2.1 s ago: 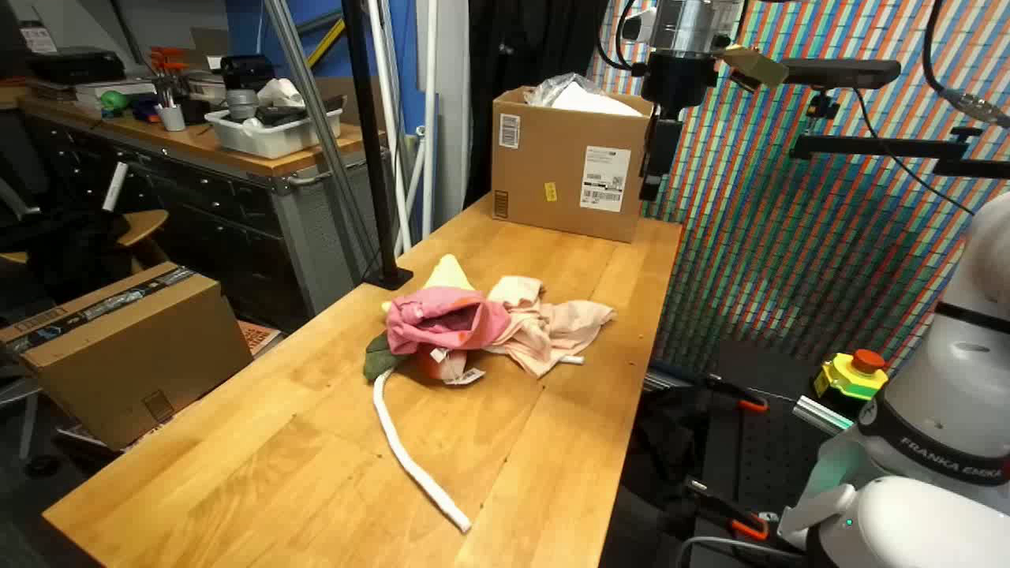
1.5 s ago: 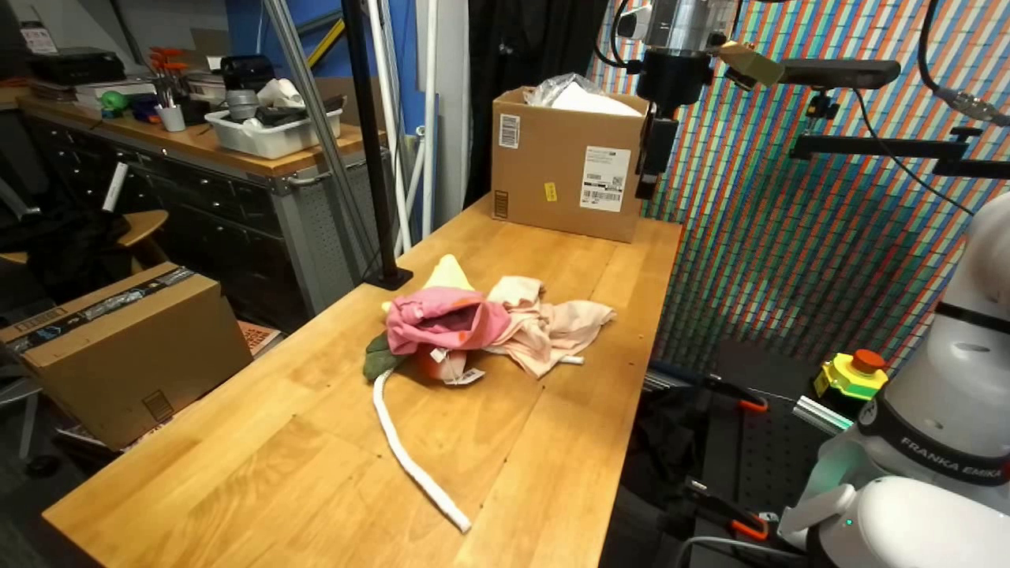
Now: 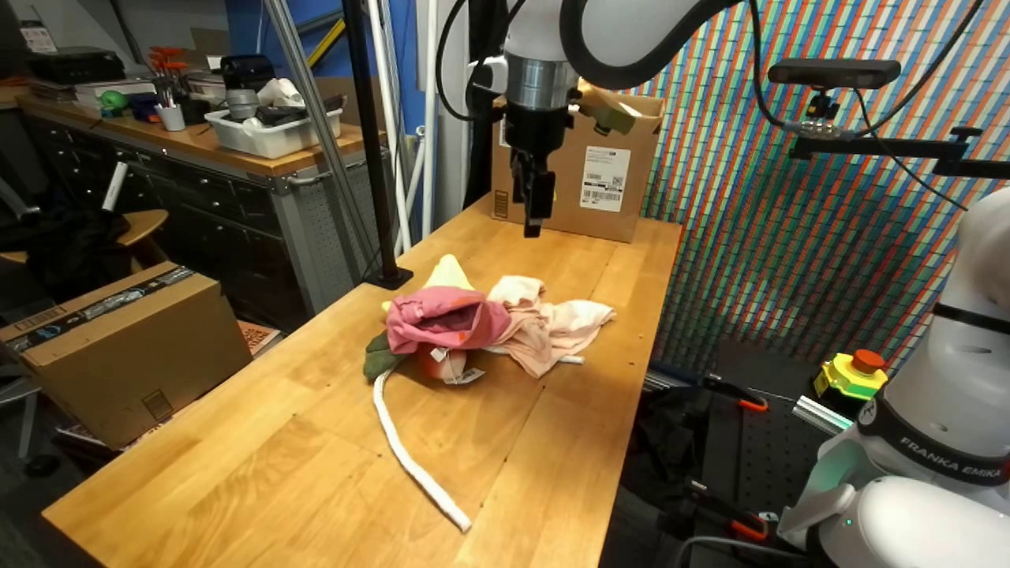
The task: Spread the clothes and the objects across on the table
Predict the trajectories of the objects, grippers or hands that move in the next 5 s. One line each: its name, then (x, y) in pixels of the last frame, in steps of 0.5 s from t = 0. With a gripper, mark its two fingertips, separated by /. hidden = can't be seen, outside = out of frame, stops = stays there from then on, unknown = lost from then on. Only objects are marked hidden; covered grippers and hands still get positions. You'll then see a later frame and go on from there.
pink cloth: (445, 320) (445, 320) (445, 320) (445, 320) (444, 320) (444, 320) (445, 320) (444, 317) (441, 309) (438, 301) (432, 267)
gripper: (520, 200)/(532, 233) (493, 231)/(508, 264) (478, 270)/(496, 303) (472, 297)/(494, 330) (475, 313)/(501, 344) (470, 312)/(497, 343) (457, 305)/(481, 337) (462, 314)/(472, 328) (464, 313)/(466, 316) (454, 274)/(455, 277) (449, 221)/(449, 223)

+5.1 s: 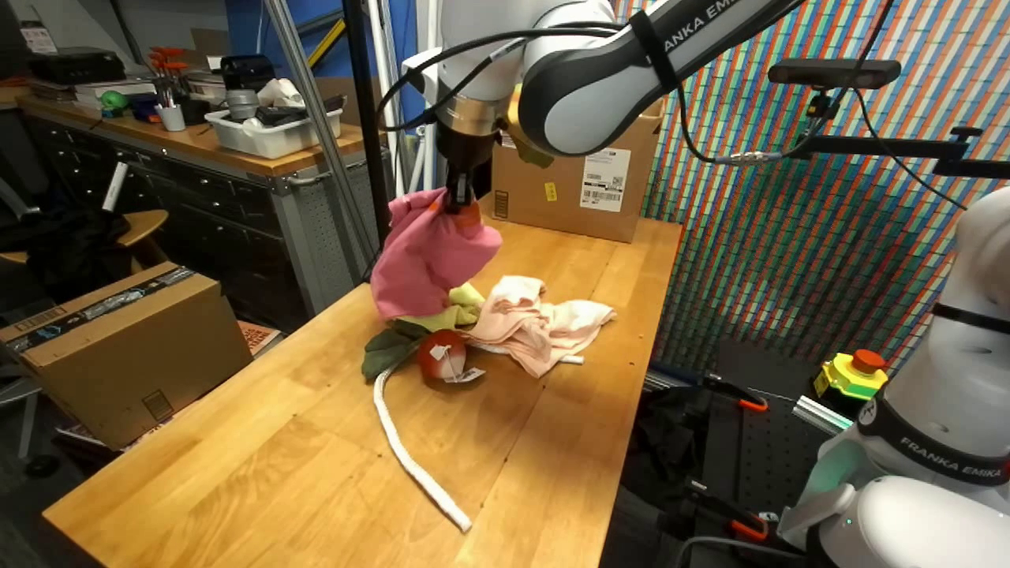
pink cloth: (431, 256) (450, 213) (485, 198) (525, 189) (569, 184) (600, 180) (620, 182) (620, 213) (615, 248) stops
gripper: (451, 206)/(451, 209) (472, 163)/(472, 166) (509, 154)/(508, 156) (548, 147)/(546, 149) (590, 144)/(589, 146) (626, 142)/(625, 144) (644, 140)/(642, 142) (652, 136)/(636, 149) (651, 136)/(620, 165) (611, 164)/(587, 195) (575, 197)/(561, 229)

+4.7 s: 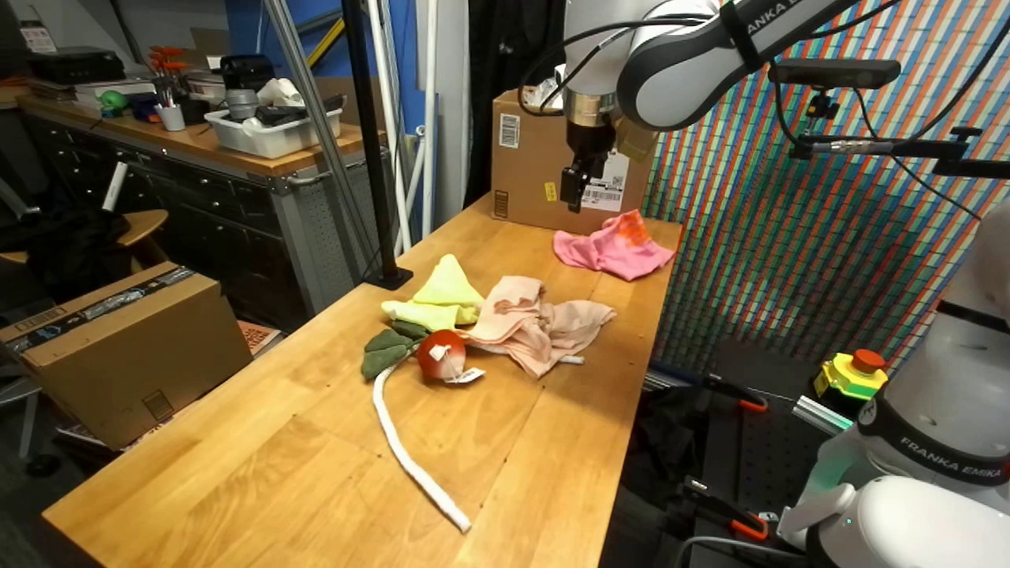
gripper: (596, 175)/(576, 207) (568, 205)/(556, 238) (549, 233)/(544, 264) (527, 265)/(527, 294) (500, 301)/(502, 333) (471, 314)/(471, 351) (460, 331)/(457, 369) (453, 335)/(450, 375) (451, 333)/(449, 376) (451, 339)/(449, 372) (448, 350)/(448, 358)

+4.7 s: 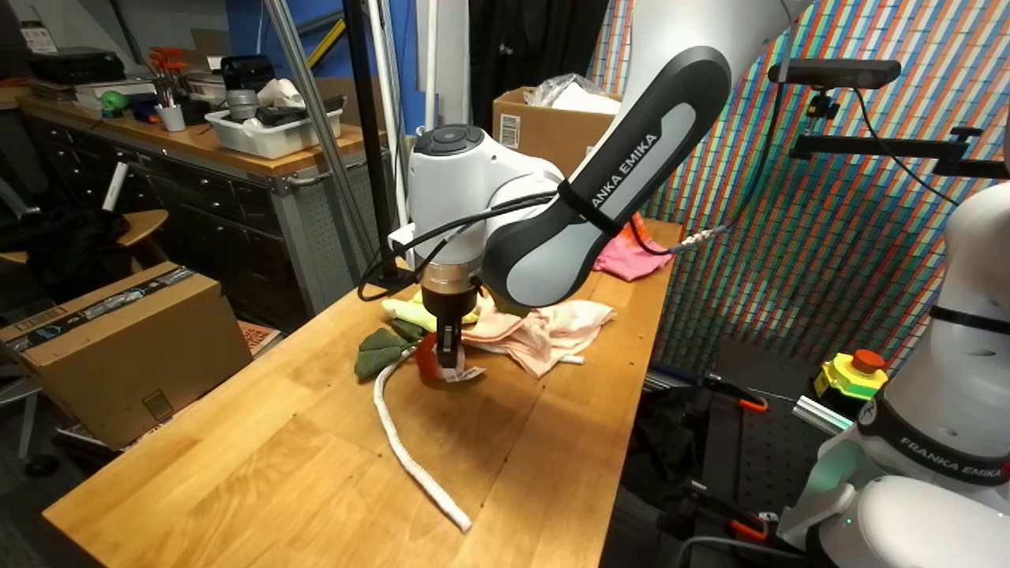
red plush radish with green leaves: (417, 353) (410, 330) (403, 306) (399, 276) (404, 222) (427, 187) (451, 165) (473, 153) (487, 148) (496, 179) (500, 224)
gripper: (449, 343)/(448, 365) (447, 351)/(447, 355) (436, 326)/(436, 330) (424, 264)/(423, 267) (432, 213)/(430, 216) (451, 182)/(449, 185) (473, 163)/(471, 165) (486, 151)/(484, 153) (499, 146)/(496, 148) (505, 143)/(502, 145) (511, 134)/(492, 150)

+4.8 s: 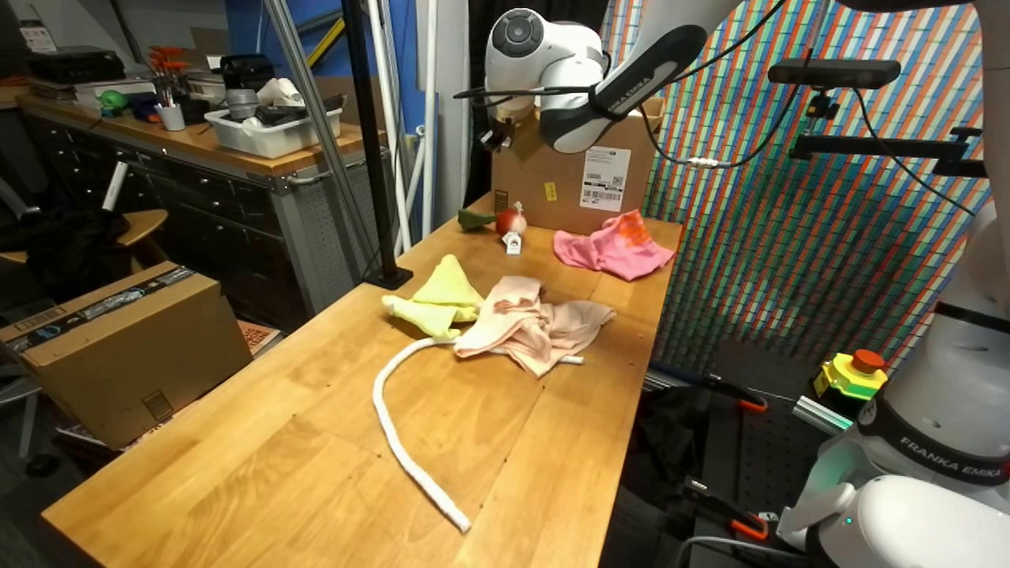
gripper: (510, 137)/(497, 148) (513, 134)/(485, 159) (506, 189)/(484, 219) (512, 215)/(494, 248) (512, 225)/(495, 256) (508, 231)/(494, 261) (491, 257)/(482, 284) (484, 277)/(481, 300) (489, 296)/(491, 320) (483, 312)/(489, 338) (475, 316)/(484, 345)

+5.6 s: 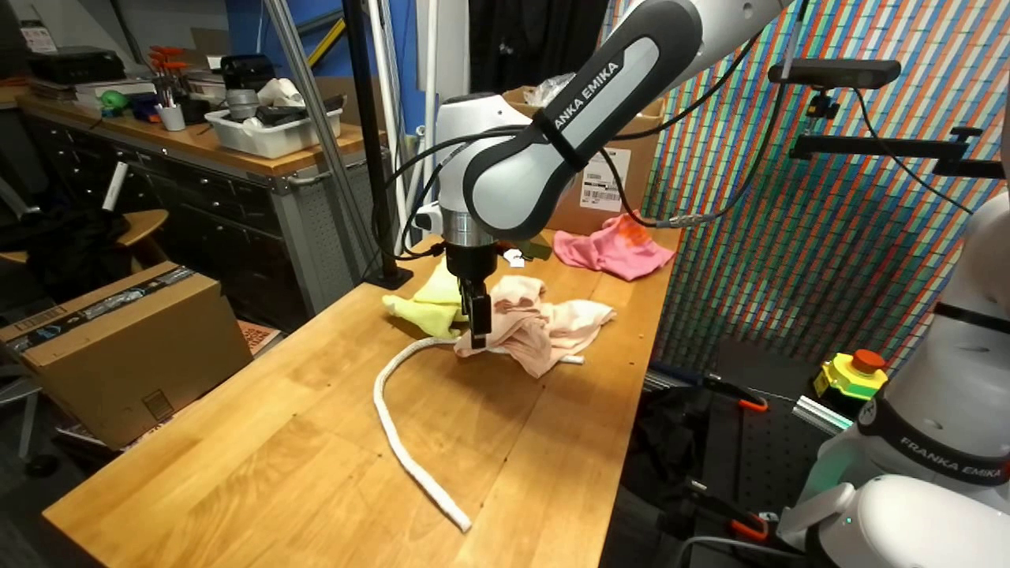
yellow cloth: (439, 300) (439, 300) (439, 300) (439, 300) (437, 303) (436, 303) (435, 304) (428, 300) (417, 289) (405, 278) (390, 256)
gripper: (468, 313)/(478, 344) (463, 307)/(474, 339) (456, 302)/(467, 335) (451, 293)/(462, 326) (446, 294)/(457, 326) (444, 297)/(454, 328) (446, 309)/(449, 321) (443, 308)/(443, 310) (424, 289)/(424, 291) (413, 265)/(412, 267) (402, 230)/(402, 232)

